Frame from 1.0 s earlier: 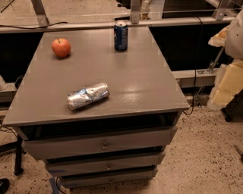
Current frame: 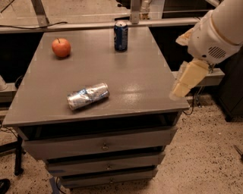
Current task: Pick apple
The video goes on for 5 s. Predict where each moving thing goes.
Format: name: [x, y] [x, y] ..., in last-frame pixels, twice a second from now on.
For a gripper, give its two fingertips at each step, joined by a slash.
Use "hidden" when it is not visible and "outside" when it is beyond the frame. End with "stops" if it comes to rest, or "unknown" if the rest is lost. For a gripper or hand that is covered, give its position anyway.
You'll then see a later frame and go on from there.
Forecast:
robot gripper: [173, 97]/[177, 41] [142, 89]/[153, 38] [125, 83]/[140, 35] [116, 81]/[131, 35] [102, 76]/[117, 35] [84, 68]/[100, 35] [67, 60]/[84, 36] [61, 58]/[76, 36] [56, 58]/[70, 38] [52, 57]/[64, 38] [52, 54]/[61, 40]

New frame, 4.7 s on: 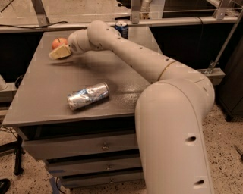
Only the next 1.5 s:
red apple: [62, 48] [62, 47] [62, 44] [67, 44]
robot gripper: [50, 56]/[62, 39] [53, 53]/[60, 41] [55, 51]/[60, 40] [60, 52]/[64, 39]

